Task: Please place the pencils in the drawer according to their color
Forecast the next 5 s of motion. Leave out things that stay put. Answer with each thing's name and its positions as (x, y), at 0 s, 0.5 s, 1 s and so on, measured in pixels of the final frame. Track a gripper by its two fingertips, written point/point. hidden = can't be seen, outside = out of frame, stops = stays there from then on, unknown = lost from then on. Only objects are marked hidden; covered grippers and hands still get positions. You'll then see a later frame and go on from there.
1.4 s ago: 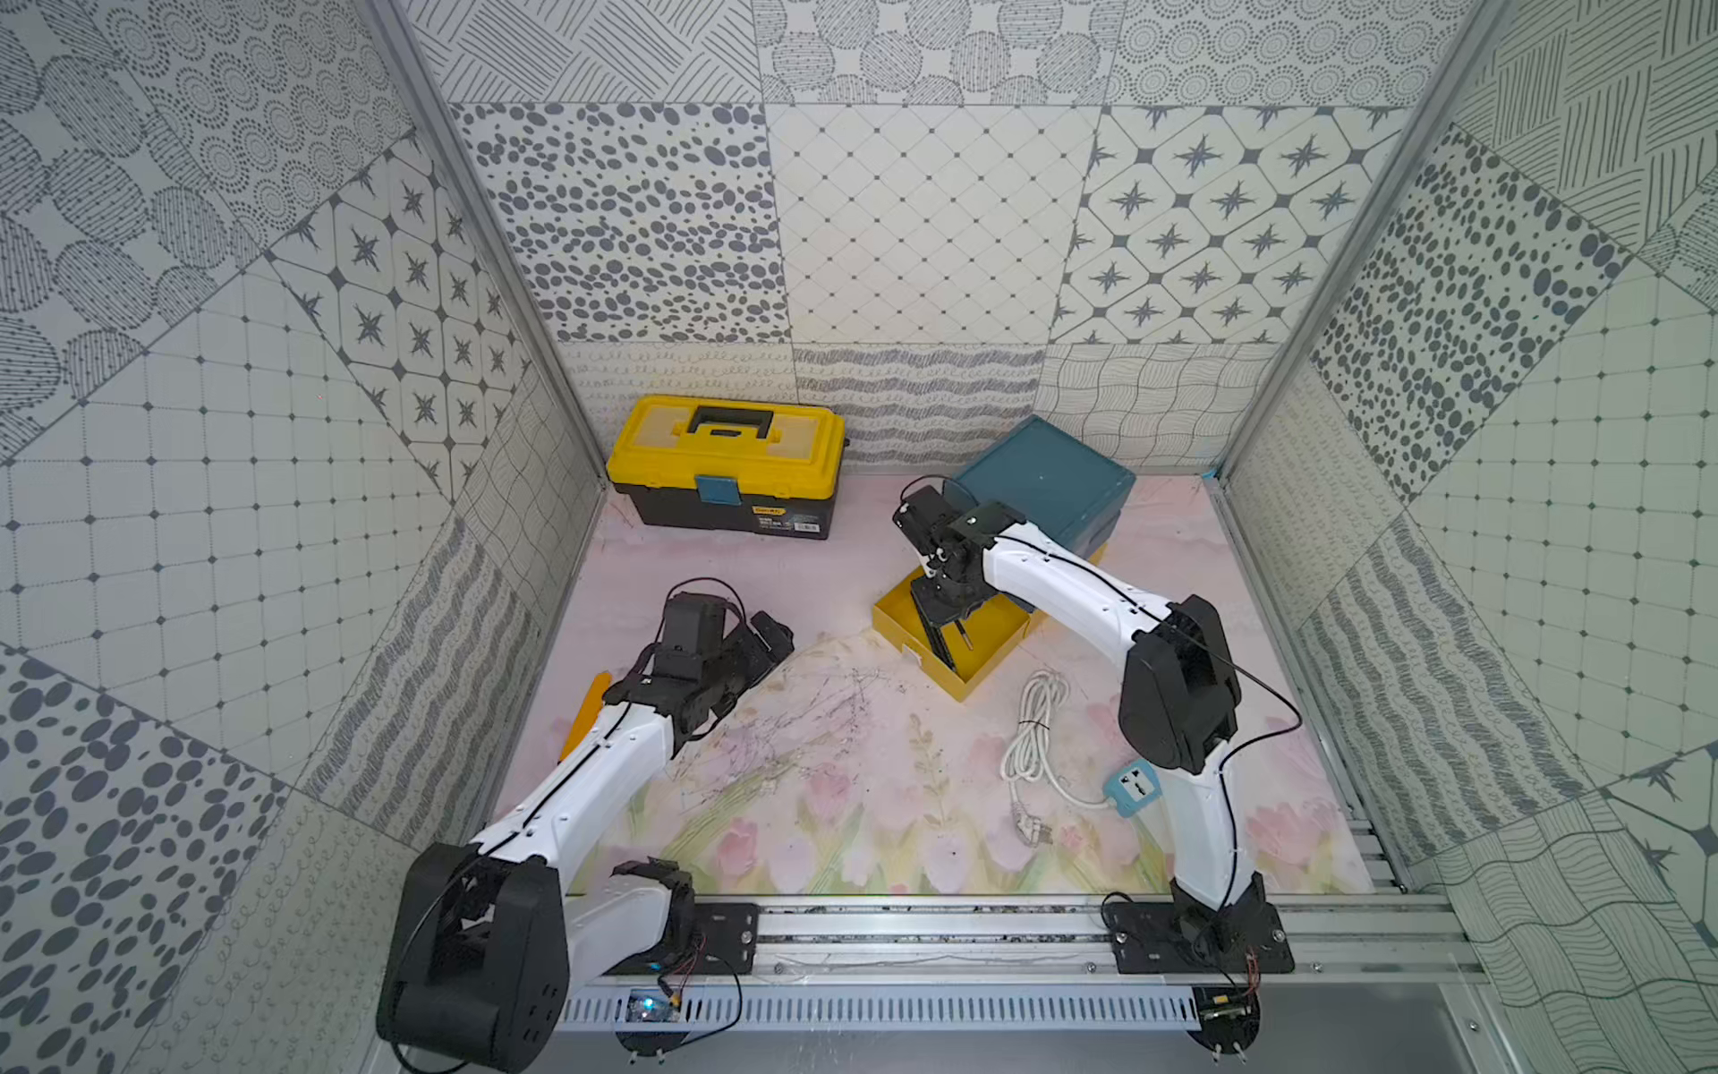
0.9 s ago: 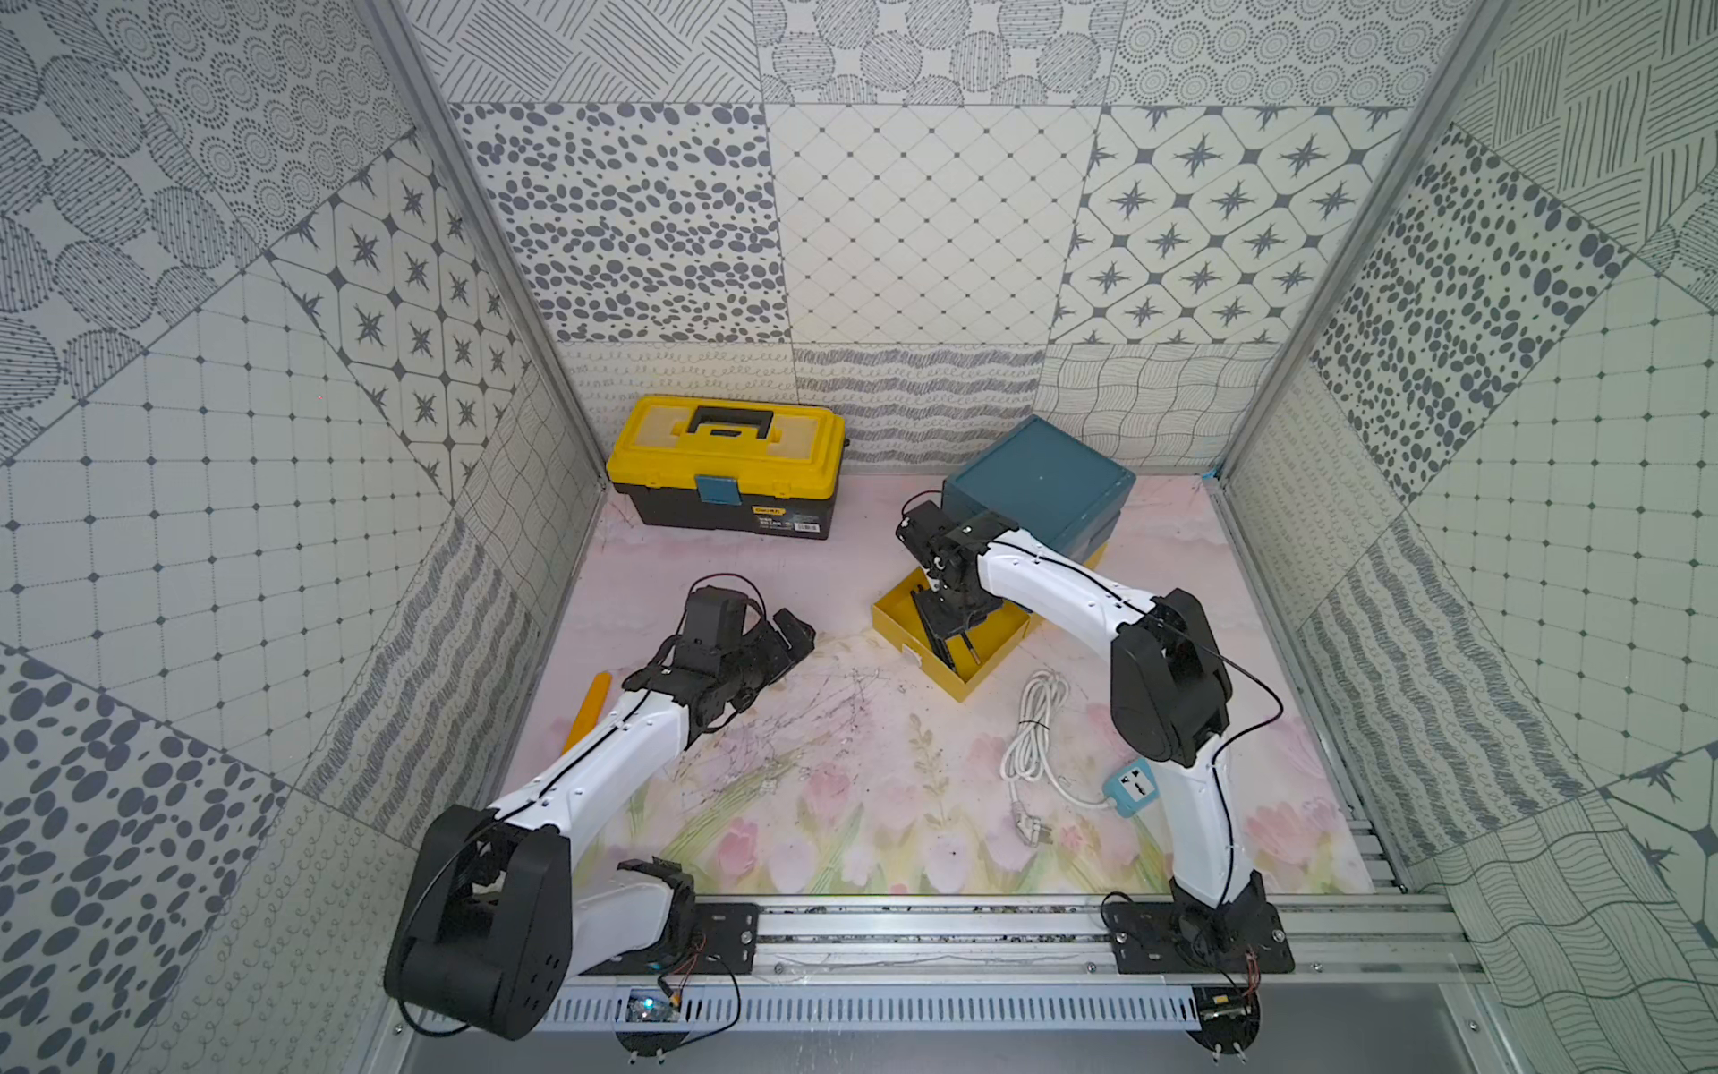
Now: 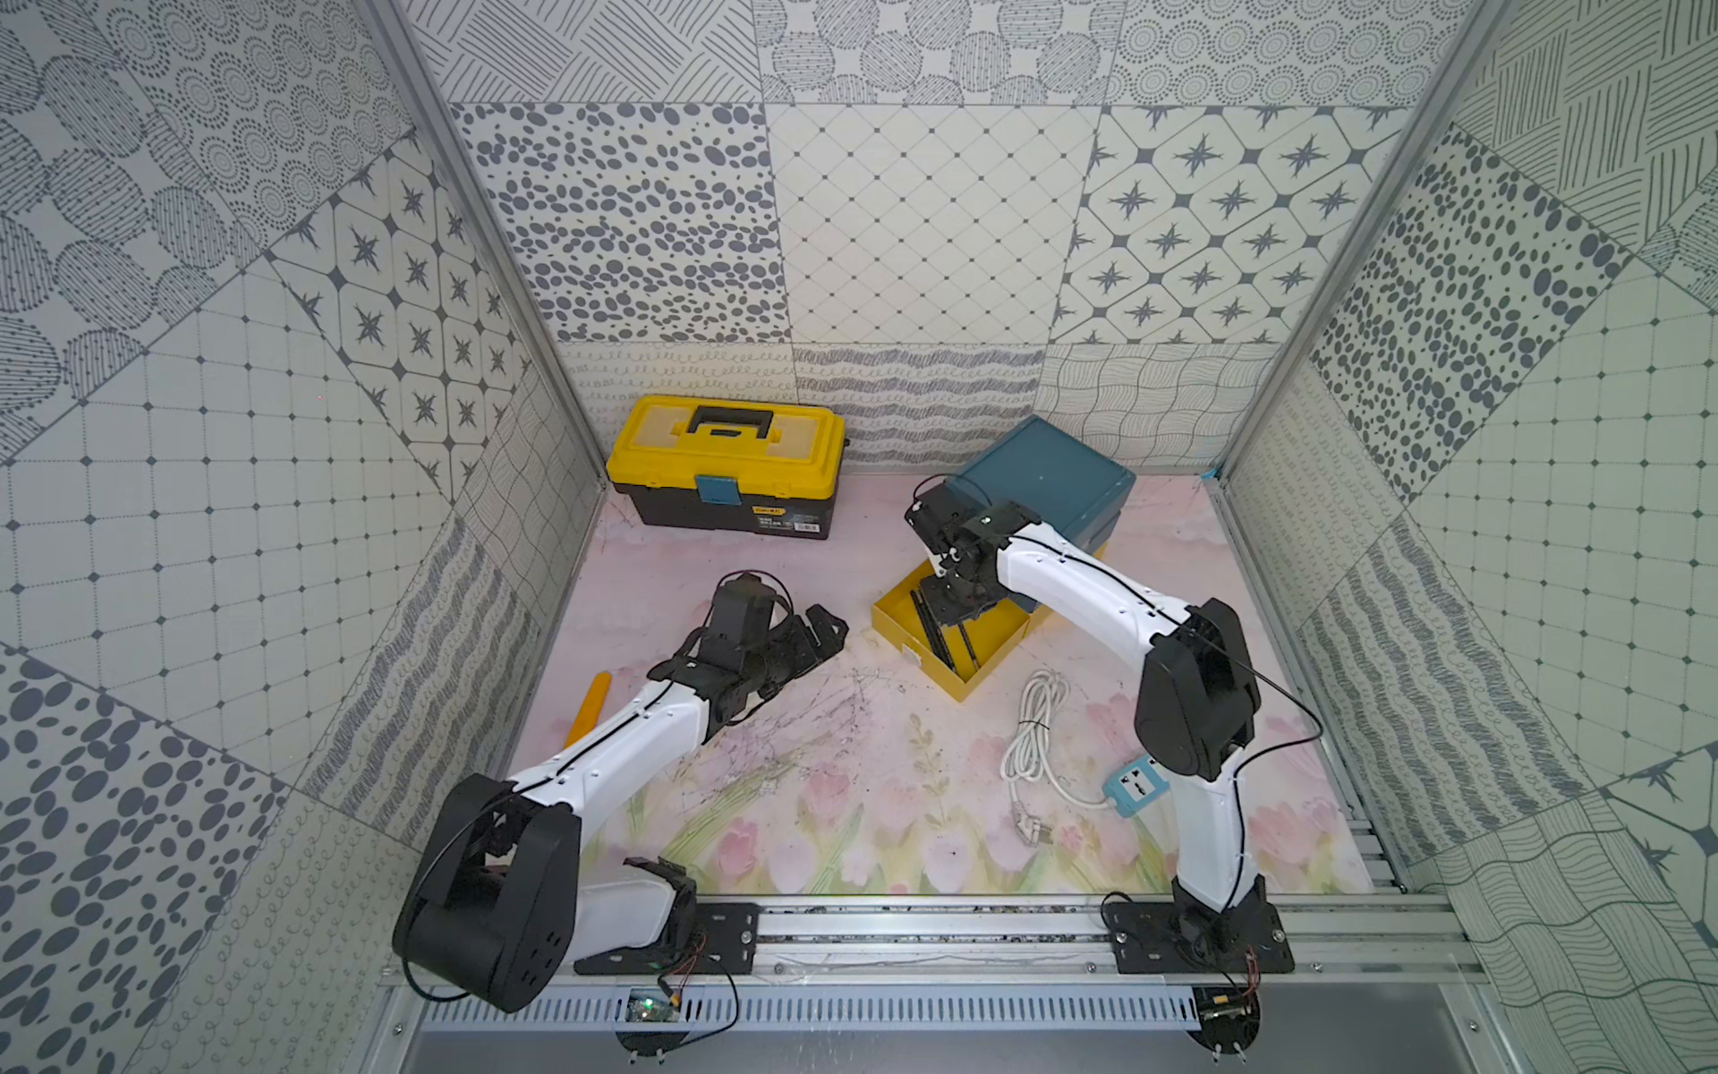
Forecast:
yellow drawer: (958, 623) (958, 623) (958, 623) (958, 623) (965, 618) (979, 604) (995, 588) (1009, 575) (1017, 569) stops
black pencil: (931, 626) (931, 626) (931, 626) (931, 626) (938, 621) (954, 606) (970, 592) hidden hidden hidden hidden
left gripper: (816, 609)/(846, 636) (872, 626)/(891, 658) (911, 656)/(918, 688) (916, 661)/(920, 693) (925, 653)/(926, 686) (937, 629)/(937, 660) (950, 604)/(953, 632) (964, 583)/(969, 607) (969, 575)/(977, 599) (974, 575)/(982, 599) (942, 581)/(959, 604)
right gripper: (940, 618)/(977, 604) (977, 596)/(1001, 607) (1024, 574)/(1030, 615) (1073, 569)/(1067, 615) (1092, 567)/(1082, 615) (1092, 567)/(1082, 615) (1092, 567)/(1082, 615) (1092, 567)/(1082, 615) (1092, 567)/(1082, 615) (1092, 567)/(1082, 615) (1091, 582)/(1080, 628)

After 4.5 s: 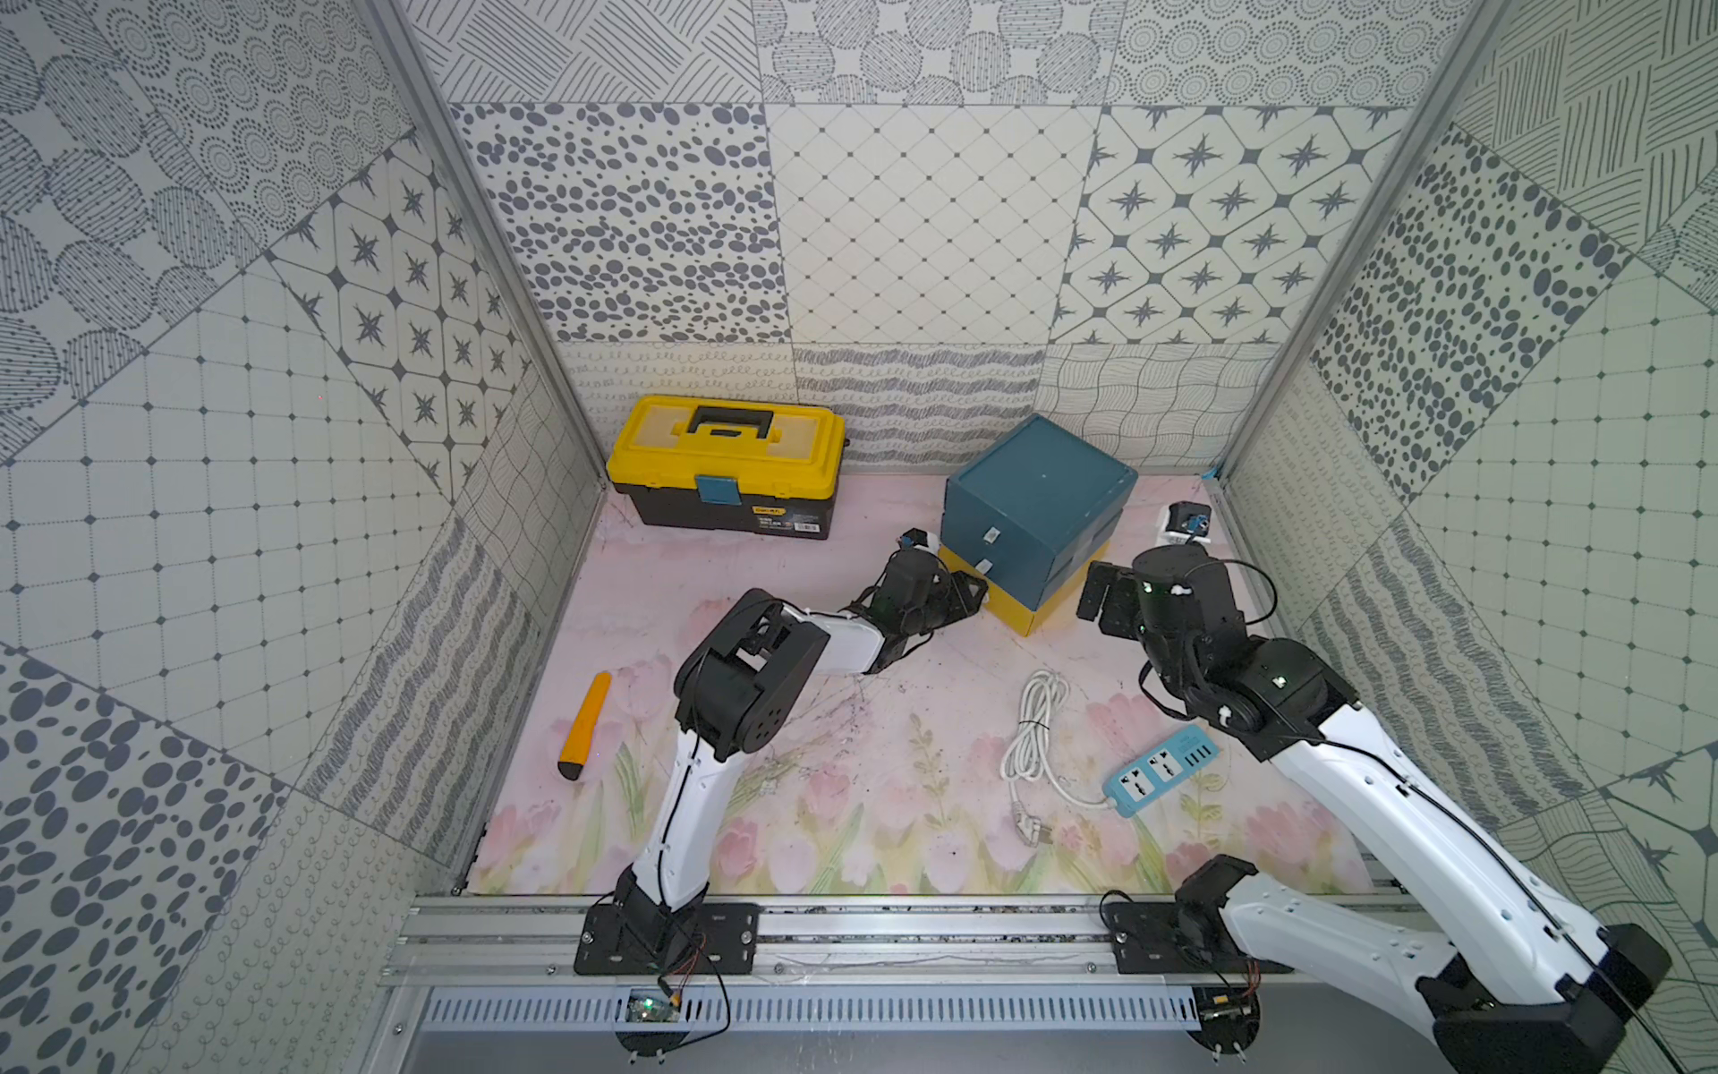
left gripper: (974, 575)/(983, 599) (943, 581)/(959, 604) (886, 587)/(912, 611) (802, 604)/(822, 645) (757, 644)/(769, 687) (754, 626)/(763, 670) stops
right gripper: (1092, 567)/(1082, 615) (1091, 582)/(1080, 628) (1101, 596)/(1090, 643) (1122, 610)/(1111, 652) (1122, 625)/(1111, 665) (1125, 627)/(1115, 669) (1120, 622)/(1110, 666) (1105, 607)/(1098, 652) stops

